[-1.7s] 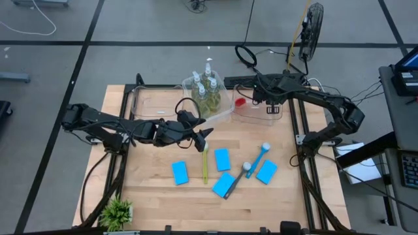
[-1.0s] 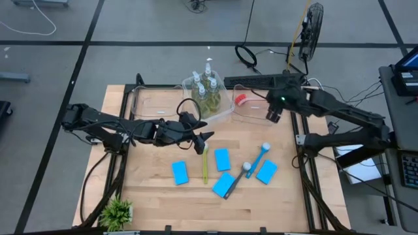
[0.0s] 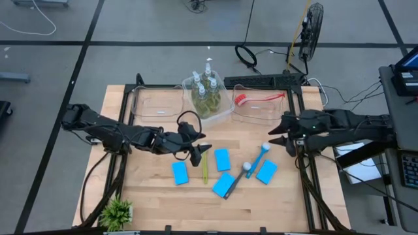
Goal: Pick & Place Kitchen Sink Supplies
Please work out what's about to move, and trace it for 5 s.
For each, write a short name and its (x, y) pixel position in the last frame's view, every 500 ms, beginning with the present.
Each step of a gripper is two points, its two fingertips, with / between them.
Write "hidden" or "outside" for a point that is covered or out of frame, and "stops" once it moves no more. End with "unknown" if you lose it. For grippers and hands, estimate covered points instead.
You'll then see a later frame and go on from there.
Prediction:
green dish brush: (205, 162) (205, 162) (205, 162) (205, 162) (205, 162) (205, 163) (208, 163) (224, 148) (229, 138) (228, 129) (227, 127)
robot's left gripper: (207, 136)/(212, 146) (208, 138)/(214, 146) (206, 151)/(213, 156) (201, 158)/(210, 160) (200, 153)/(209, 154) (202, 158)/(207, 158) (210, 159)/(212, 159) (230, 140)/(230, 140) (232, 129)/(233, 130) (230, 122)/(231, 122) (228, 119)/(229, 119)
robot's right gripper: (269, 141)/(269, 134) (272, 141)/(271, 135) (273, 140)/(272, 134) (274, 140)/(273, 134) (274, 140)/(273, 134) (274, 140)/(272, 134) (274, 139)/(272, 134) (264, 147)/(261, 141) (249, 154)/(246, 147) (239, 147)/(238, 137) (230, 142)/(231, 131)

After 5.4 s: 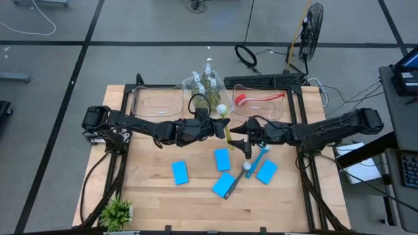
green dish brush: (227, 127) (227, 125) (227, 122) (236, 115) (257, 103) (260, 104) (258, 105) (257, 108) (257, 110) (257, 113) (258, 114)
robot's left gripper: (228, 119)/(229, 119) (228, 118)/(229, 119) (228, 119)/(230, 119) (230, 121)/(233, 124) (232, 126)/(237, 133) (232, 131)/(237, 140) stops
robot's right gripper: (227, 141)/(229, 131) (227, 138)/(228, 133) (227, 136)/(228, 136) (233, 125)/(233, 125) (262, 112)/(262, 111) (269, 109)/(269, 109) (266, 108)/(266, 108) (265, 108)/(265, 107) (264, 110)/(264, 109) (265, 112)/(265, 111) (268, 105)/(268, 100)

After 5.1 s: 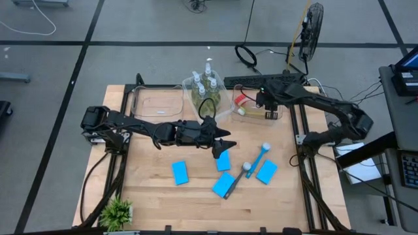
gray dish brush: (238, 180) (238, 180) (238, 180) (238, 180) (238, 180) (238, 180) (238, 180) (238, 180) (238, 179) (238, 175) (243, 160)
blue sponge: (224, 185) (224, 185) (224, 185) (224, 185) (224, 185) (224, 185) (224, 185) (224, 185) (222, 183) (213, 177) (210, 174)
robot's left gripper: (231, 133)/(236, 143) (231, 136)/(236, 145) (224, 147)/(230, 156) (225, 149)/(232, 160) (235, 166)/(243, 176) (235, 166)/(244, 175) (239, 170)/(247, 178) (239, 168)/(247, 177) (236, 169)/(244, 178) (238, 170)/(240, 172) (251, 162)/(252, 163)
robot's right gripper: (267, 104)/(268, 98) (266, 111)/(268, 106) (271, 122)/(272, 117) (269, 131)/(268, 126) (269, 132)/(269, 127) (270, 132)/(269, 127) (269, 132)/(269, 127) (269, 132)/(269, 127) (269, 131)/(269, 127) (269, 131)/(269, 127) (271, 136)/(269, 131)

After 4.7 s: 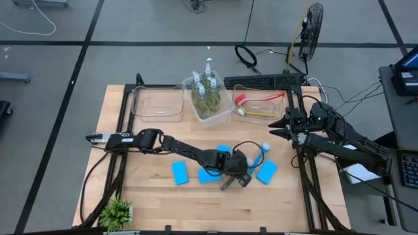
gray dish brush: (238, 174) (246, 152) (252, 130) (250, 110) (248, 91) (248, 91) (248, 92) (249, 93) (255, 90) (260, 90) (258, 97)
robot's left gripper: (243, 169)/(244, 171) (253, 153)/(255, 154) (261, 119)/(262, 121) (256, 98)/(258, 100) (253, 83)/(254, 85) (255, 84)/(256, 85) (256, 87)/(257, 88) (257, 88)/(258, 90) (250, 86)/(255, 92) (231, 88)/(238, 97) (224, 93)/(231, 100)
robot's right gripper: (269, 131)/(269, 127) (272, 138)/(270, 134) (272, 130)/(269, 125) (259, 120)/(256, 112) (247, 108)/(247, 99) (241, 105)/(243, 97) (241, 104)/(242, 98) (244, 101)/(244, 100) (248, 95)/(248, 95) (258, 99)/(258, 98) (260, 102)/(260, 101)

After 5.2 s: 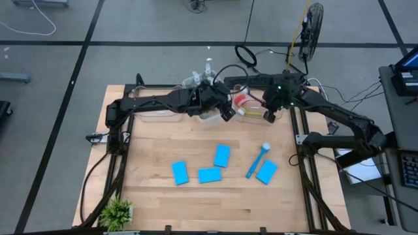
gray dish brush: (256, 99) (257, 105) (259, 108) (260, 110) (259, 111) (259, 112) (258, 115) stops
robot's left gripper: (223, 92)/(231, 100) (223, 93)/(230, 101) (211, 99)/(218, 107) (197, 108)/(203, 115) (197, 110)/(203, 117) (197, 112)/(203, 119) (197, 112)/(203, 119) (197, 112)/(203, 119) (197, 112)/(203, 119) (195, 115)/(201, 123) (194, 113)/(199, 122)
robot's right gripper: (261, 105)/(262, 104) (262, 110)/(262, 109) (265, 110)/(265, 110) (265, 112)/(265, 112) (265, 114)/(265, 114) (264, 115)/(265, 113) (266, 104)/(268, 97) (257, 114)/(260, 109) (262, 145)/(263, 141) (262, 145)/(266, 143) (258, 150)/(264, 151)

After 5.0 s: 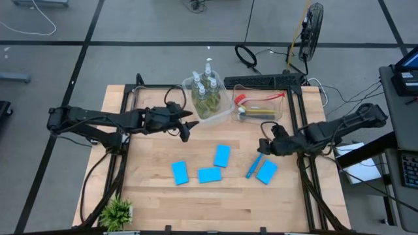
blue dish brush: (258, 160) (258, 160) (258, 160) (258, 160) (258, 160) (258, 160) (258, 160) (252, 153) (245, 142) (259, 120) (273, 97)
robot's left gripper: (194, 113)/(199, 122) (182, 111)/(186, 120) (176, 114)/(179, 123) (177, 118)/(179, 128) (177, 119)/(179, 130) (177, 119)/(179, 130) (177, 119)/(179, 129) (177, 119)/(179, 129) (177, 119)/(179, 129) (177, 119)/(179, 129) (177, 116)/(180, 126)
robot's right gripper: (258, 150)/(264, 151) (260, 153)/(266, 155) (261, 152)/(268, 154) (255, 153)/(261, 156) (256, 152)/(261, 155) (257, 152)/(261, 154) (258, 150)/(259, 151) (250, 145)/(251, 146) (239, 136)/(239, 137) (244, 113)/(244, 113) (275, 86)/(276, 86)

